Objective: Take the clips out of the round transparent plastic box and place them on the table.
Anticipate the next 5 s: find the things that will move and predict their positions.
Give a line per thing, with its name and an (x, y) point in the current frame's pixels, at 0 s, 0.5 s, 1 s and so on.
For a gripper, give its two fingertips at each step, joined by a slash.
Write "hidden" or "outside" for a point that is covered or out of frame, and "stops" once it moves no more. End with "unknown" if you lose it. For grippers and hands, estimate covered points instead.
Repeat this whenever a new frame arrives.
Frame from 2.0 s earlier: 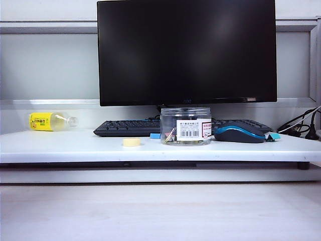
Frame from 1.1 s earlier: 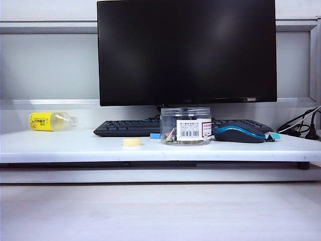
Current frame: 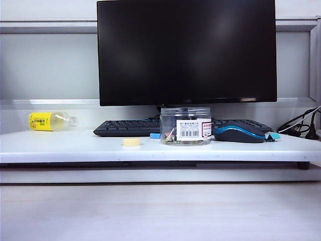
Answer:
robot's left gripper: outside outside outside (62, 42)/(76, 4) (120, 64)/(141, 46) (161, 70)/(178, 62) (174, 105)/(193, 99) (179, 99)/(198, 92) (198, 84)/(214, 75) (177, 94)/(193, 87) (174, 109)/(192, 104)
robot's right gripper: outside (320, 58)/(320, 60) outside (303, 29)/(304, 31) (297, 61)/(298, 63) (297, 62)/(298, 63) (299, 71)/(300, 73) (301, 77)/(302, 78) stops

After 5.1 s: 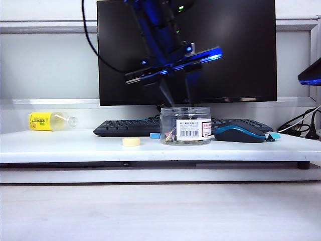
round transparent plastic box: (186, 126) (177, 127) (158, 127) (147, 127) (135, 128) (134, 128) (132, 128) (132, 128) (131, 128) (127, 129) (127, 129)
yellow bottle cap: (131, 142) (130, 142) (123, 142) (113, 143) (102, 144) (101, 144) (100, 144) (100, 144) (97, 144) (90, 145) (90, 145)
yellow binder clip: (188, 140) (179, 141) (160, 141) (149, 141) (138, 142) (136, 142) (134, 142) (134, 142) (133, 142) (129, 143) (129, 143)
yellow binder clip: (171, 138) (162, 139) (142, 139) (131, 139) (120, 140) (119, 140) (117, 140) (117, 140) (115, 140) (111, 142) (111, 142)
robot's left gripper: (177, 111)/(196, 106) (170, 115)/(188, 112) (147, 119)/(164, 118) (136, 120)/(153, 121) (125, 124)/(142, 127) (116, 111)/(132, 114) (114, 112)/(128, 116) (118, 114)/(132, 117) (118, 118)/(132, 121) (116, 129)/(129, 134) (122, 132)/(129, 134)
robot's right gripper: (300, 78)/(302, 80) (298, 81)/(299, 83) (298, 82)/(299, 84) (299, 83)/(300, 85) (300, 84)/(301, 86) (301, 85)/(302, 87) (301, 85)/(302, 87) (302, 86)/(303, 88) (303, 88)/(305, 89) (306, 95)/(307, 96) (306, 97)/(308, 98)

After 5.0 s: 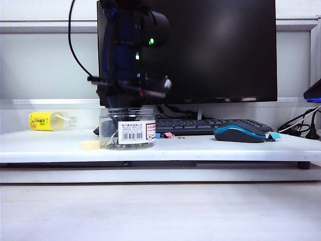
yellow binder clip: (111, 142) (110, 142) (111, 141) (113, 141) (116, 140) stops
robot's left gripper: (122, 133)/(129, 135) (122, 140)/(131, 143) (123, 145)/(133, 149) (128, 145)/(135, 148) (130, 139)/(136, 141) (132, 124)/(139, 127) (117, 126)/(128, 130) (121, 127)/(133, 131) (125, 133)/(138, 137) (123, 138)/(136, 143) (128, 143)/(135, 146)

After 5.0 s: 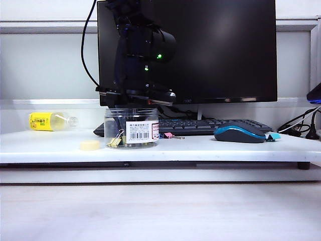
yellow binder clip: (128, 140) (130, 139) (134, 135) (135, 133) (134, 139) (134, 139) (131, 139) (128, 140) stops
yellow binder clip: (116, 141) (118, 140) (123, 139) (122, 139) (122, 139) (122, 139) (119, 139) stops
robot's left gripper: (128, 143)/(135, 146) (130, 143)/(137, 146) (136, 136)/(143, 138) (134, 112)/(141, 113) (132, 108)/(140, 110) (126, 121)/(136, 124) (117, 128)/(127, 133) (119, 137)/(129, 142) (123, 139)/(131, 142) (125, 138)/(132, 141) (125, 128)/(131, 131)

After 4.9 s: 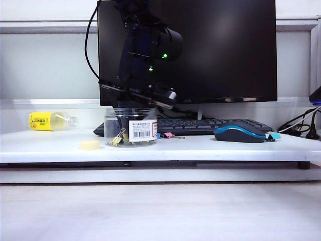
yellow binder clip: (128, 137) (128, 137) (131, 137) (133, 138) (133, 139) (132, 136) (132, 121) (140, 101) (167, 98) (185, 116) (184, 130)
robot's left gripper: (125, 135)/(132, 138) (124, 120)/(130, 123) (125, 129)/(138, 134) (127, 137)/(139, 142) (131, 142)/(138, 144) (130, 139)/(137, 142) (129, 114)/(136, 117) (135, 99)/(142, 101) (170, 91)/(178, 92) (184, 118)/(191, 119) (183, 128)/(192, 131)

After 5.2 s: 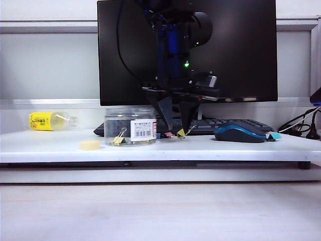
round transparent plastic box: (130, 127) (129, 127) (129, 127) (129, 127) (121, 127) (118, 128) stops
yellow binder clip: (183, 133) (188, 128) (190, 126) (191, 123) (194, 118) (197, 109) (200, 108) (205, 135) stops
yellow binder clip: (119, 139) (118, 139) (118, 139) (117, 139) (111, 140) (107, 140) stops
robot's left gripper: (173, 128)/(190, 133) (173, 120)/(190, 124) (166, 120)/(188, 125) (174, 123)/(198, 121) (171, 124)/(199, 116) (175, 121)/(200, 111) (191, 96)/(201, 91) (193, 95)/(196, 93) (144, 72)/(154, 71) (127, 93)/(137, 94) (111, 112)/(120, 114)
robot's right gripper: (313, 101)/(314, 102) (302, 83)/(305, 85) (293, 56)/(296, 61) (293, 56)/(296, 62) (293, 57)/(296, 62) (293, 57)/(296, 62) (293, 58)/(296, 63) (293, 58)/(296, 63) (293, 58)/(296, 63) (294, 58)/(297, 63) (295, 62)/(298, 66)

